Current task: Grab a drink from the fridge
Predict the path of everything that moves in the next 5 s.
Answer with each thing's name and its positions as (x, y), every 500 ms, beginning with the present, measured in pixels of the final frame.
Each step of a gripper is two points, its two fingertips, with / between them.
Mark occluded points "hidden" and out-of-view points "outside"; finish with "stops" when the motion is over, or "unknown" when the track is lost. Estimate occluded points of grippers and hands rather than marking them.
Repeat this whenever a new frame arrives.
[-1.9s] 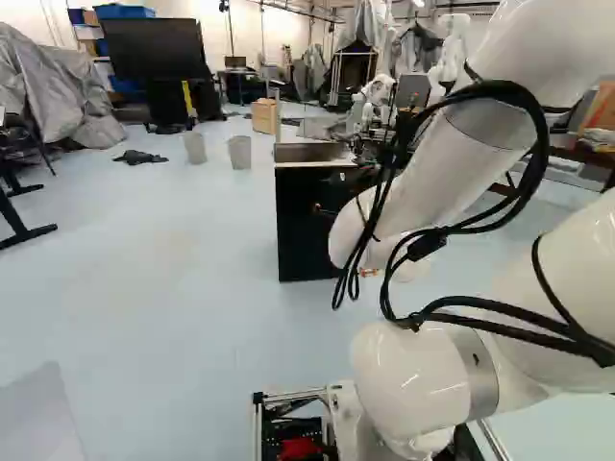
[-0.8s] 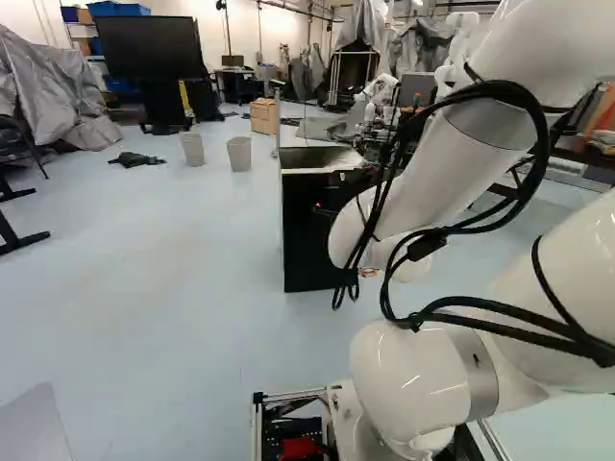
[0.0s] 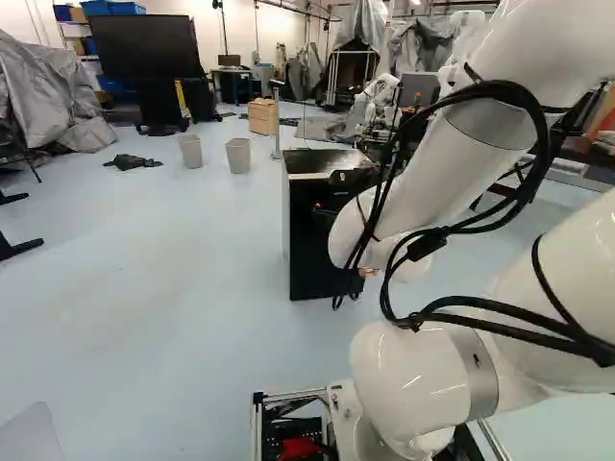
black mini fridge door: (337, 237) (343, 240) (349, 243) (356, 245) (363, 248) stops
robot's right gripper: (318, 207)/(360, 205) (318, 207)/(360, 205) (318, 207)/(360, 205) (318, 207)/(360, 205) (318, 207)/(360, 205) (315, 206)/(357, 205) (309, 201)/(351, 201) (308, 194)/(348, 199) (309, 195)/(348, 203) stops

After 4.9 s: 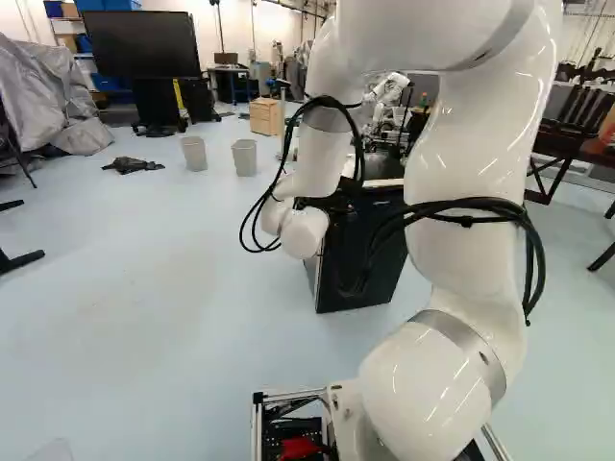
robot's right gripper: (311, 195)/(347, 207) (312, 196)/(347, 209) (309, 199)/(342, 212) (312, 198)/(344, 212) (319, 195)/(349, 210) (325, 194)/(355, 210) (328, 194)/(358, 210) (332, 198)/(362, 214) (338, 203)/(369, 220) (339, 210)/(372, 227) (331, 212)/(365, 228)

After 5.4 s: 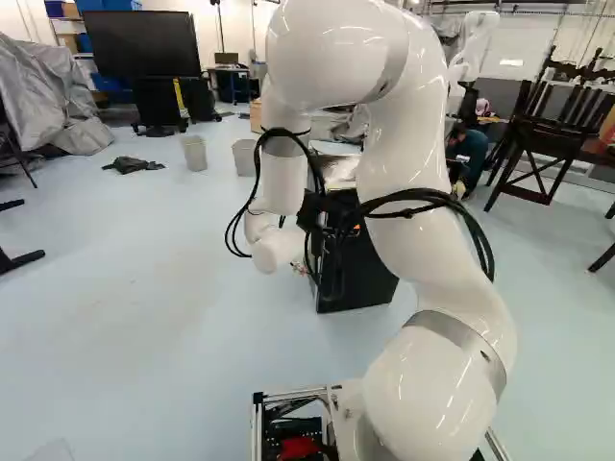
black mini fridge door: (364, 249) (364, 249) (364, 249) (364, 249) (364, 249) (364, 249) (364, 249) (365, 250) (368, 255) (373, 262) (377, 266)
robot's right gripper: (324, 211)/(357, 227) (314, 207)/(347, 224) (311, 202)/(340, 220) (312, 199)/(340, 217) (316, 197)/(343, 216) (321, 195)/(347, 215) (327, 195)/(352, 215) (332, 195)/(357, 216) (337, 200)/(364, 221) (343, 208)/(373, 228) (350, 218)/(384, 237)

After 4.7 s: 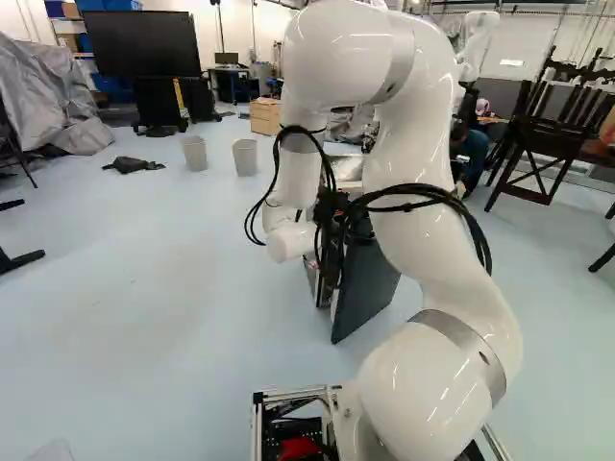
black mini fridge door: (375, 264) (378, 267) (382, 271) (388, 274) (396, 277) (404, 281) (414, 282) (424, 284) (434, 284) (444, 283) (451, 282)
robot's right gripper: (345, 212)/(377, 231) (353, 221)/(389, 240) (367, 230)/(406, 249) (385, 235)/(426, 256) (404, 241)/(448, 264) (424, 247)/(471, 273) (449, 254)/(498, 285) (476, 261)/(525, 299) (492, 261)/(536, 300) (506, 258)/(544, 299) (520, 256)/(553, 298)

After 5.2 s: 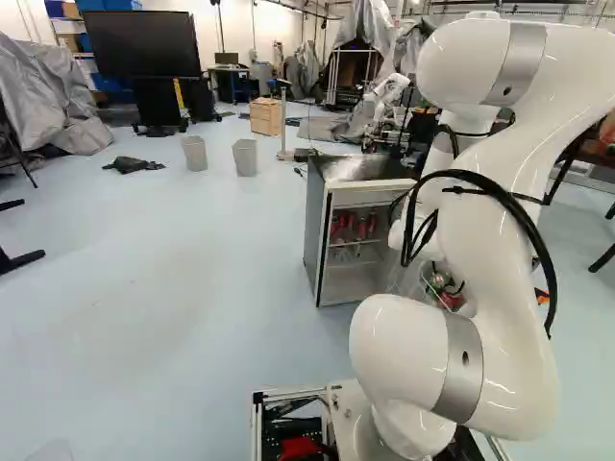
black mini fridge door: (454, 281) (459, 279) (463, 278) stops
robot's right gripper: (525, 255)/(556, 297) (537, 252)/(563, 294) (548, 249)/(569, 291) (548, 249)/(573, 291) (526, 240)/(565, 278) (496, 232)/(543, 265) (463, 227)/(513, 253) (428, 223)/(477, 242) (401, 210)/(448, 222) (369, 206)/(410, 211) (356, 213)/(392, 216)

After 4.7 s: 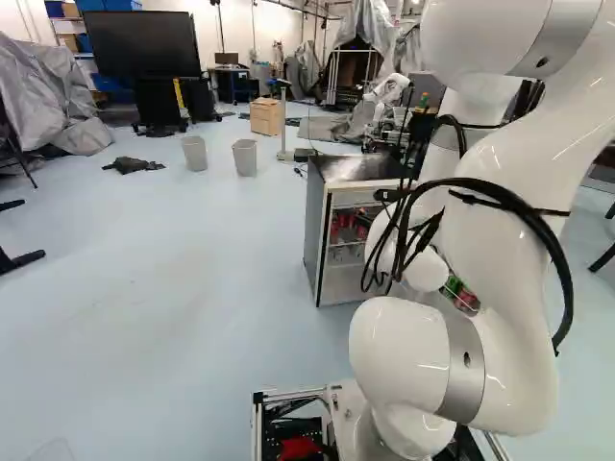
robot's right gripper: (361, 211)/(400, 215) (352, 214)/(388, 216) (345, 215)/(377, 215) (346, 219)/(377, 220) (344, 226)/(375, 226) (343, 228)/(372, 229) (346, 229)/(374, 230) (349, 228)/(375, 229) (349, 225)/(374, 225) stops

